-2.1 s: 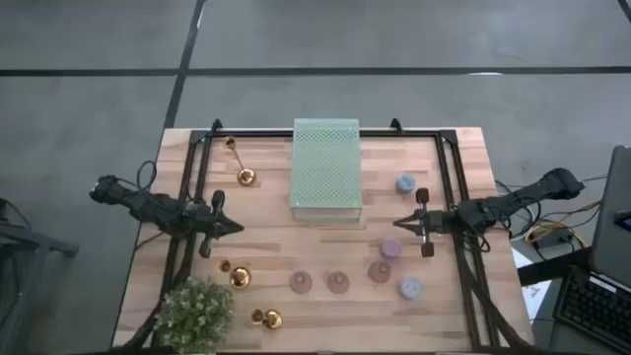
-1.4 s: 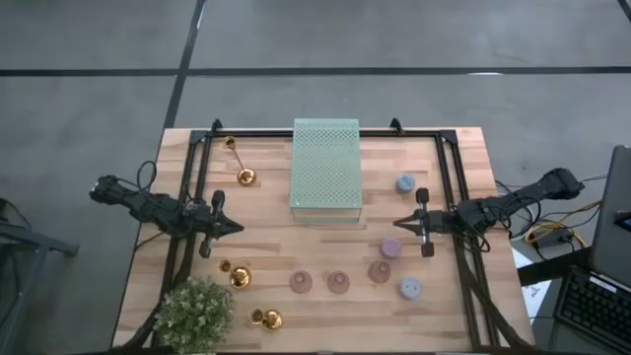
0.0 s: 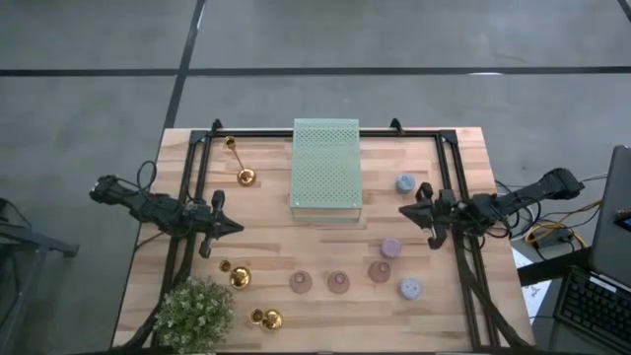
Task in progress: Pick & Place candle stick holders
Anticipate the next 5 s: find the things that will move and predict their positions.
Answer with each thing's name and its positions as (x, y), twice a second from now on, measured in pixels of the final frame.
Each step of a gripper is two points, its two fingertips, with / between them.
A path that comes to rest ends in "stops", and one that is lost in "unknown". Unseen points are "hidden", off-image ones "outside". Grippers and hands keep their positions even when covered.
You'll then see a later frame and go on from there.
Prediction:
blue ribbed candle: (405, 183) (405, 183) (405, 183) (405, 183) (405, 183) (405, 183) (405, 183) (405, 183) (405, 183) (400, 180) (395, 176)
robot's right gripper: (399, 209)/(399, 209) (393, 213)/(393, 213) (397, 204)/(405, 195) (400, 186)/(419, 175) (397, 184)/(413, 172) (397, 189)/(411, 175) (399, 193)/(413, 178) (399, 195)/(411, 179) (400, 194)/(410, 181) (402, 192)/(411, 180) (398, 175)/(408, 164)

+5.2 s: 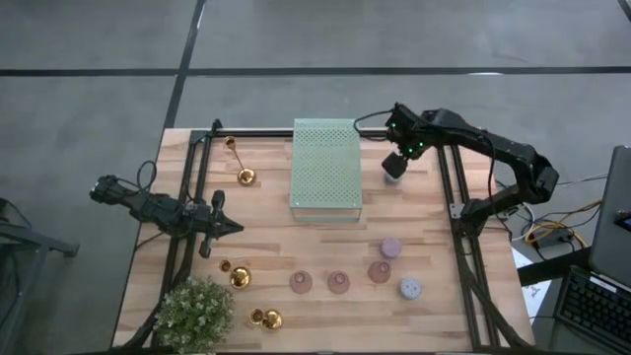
blue ribbed candle: (392, 175) (392, 174) (391, 173) (390, 173) (388, 173) (386, 172) (384, 172) (381, 170) stops
robot's right gripper: (393, 163)/(403, 154) (394, 167)/(404, 156) (391, 178)/(404, 164) (386, 184)/(398, 169) (385, 184)/(395, 170) (386, 182)/(394, 171) (384, 182)/(392, 170) (378, 178)/(389, 166) stops

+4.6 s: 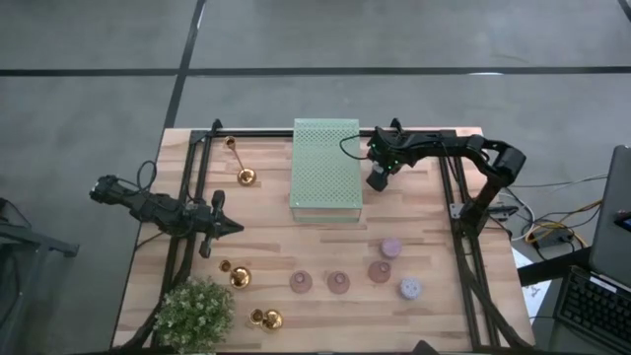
blue ribbed candle: (379, 170) (378, 170) (376, 167) (375, 166) (375, 166) (375, 167) (381, 165) (385, 153) (369, 138) (353, 129) (350, 130)
robot's right gripper: (375, 179)/(385, 167) (375, 178)/(384, 167) (370, 175)/(381, 162) (366, 172)/(378, 159) (368, 173)/(378, 161) (369, 174)/(379, 163) (376, 174)/(385, 162) (380, 161)/(391, 150) (363, 139)/(375, 129) (348, 135)/(359, 125) (345, 138)/(356, 127)

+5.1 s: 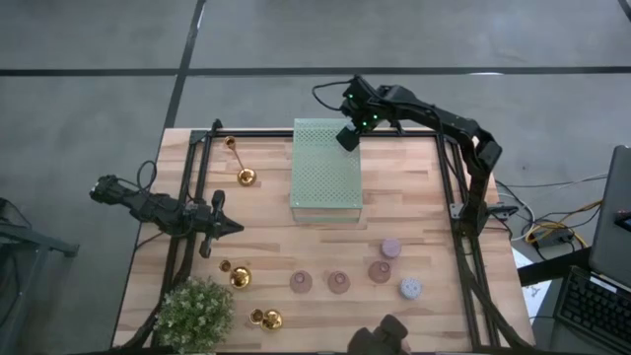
robot's right gripper: (345, 138)/(355, 128) (342, 139)/(353, 127) (342, 137)/(355, 122) (343, 135)/(356, 119) (352, 160)/(362, 141) (377, 206)/(384, 183) (404, 248)/(412, 226) (408, 287)/(411, 263) (409, 300)/(413, 276) stops

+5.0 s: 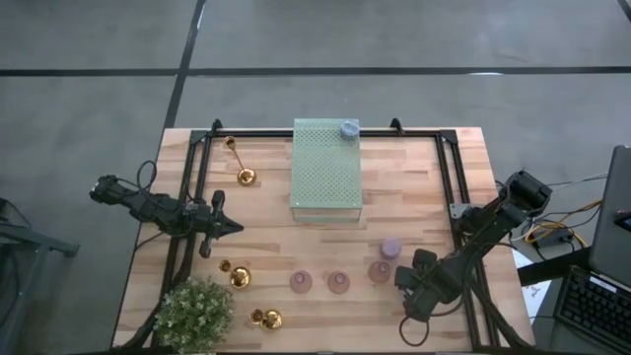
pale lavender candle: (410, 288) (410, 288) (410, 288) (410, 288) (412, 287) (411, 281) (399, 253) (383, 220) (366, 186) (351, 159) (348, 162)
robot's right gripper: (407, 299)/(412, 275) (407, 299)/(412, 276) (407, 299)/(413, 276) (407, 298)/(411, 280) (409, 299)/(413, 281) (409, 294)/(412, 275) (397, 268)/(399, 251) (377, 223)/(384, 207) (357, 192)/(365, 177) (346, 171)/(354, 157) (345, 172)/(353, 158)

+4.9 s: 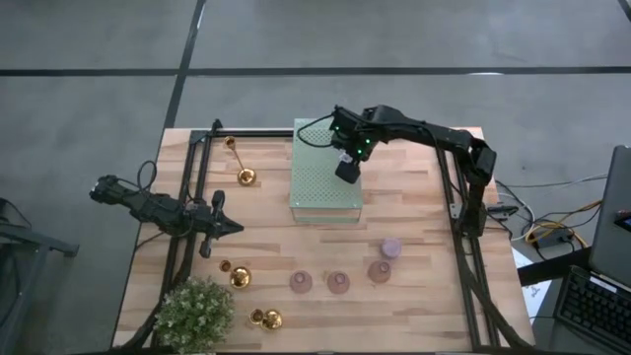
robot's right gripper: (345, 172)/(353, 158) (345, 174)/(353, 159) (348, 178)/(357, 160) (363, 190)/(371, 172) (388, 222)/(395, 201) (393, 246)/(395, 226) (390, 254)/(391, 233) (390, 260)/(391, 239) stops

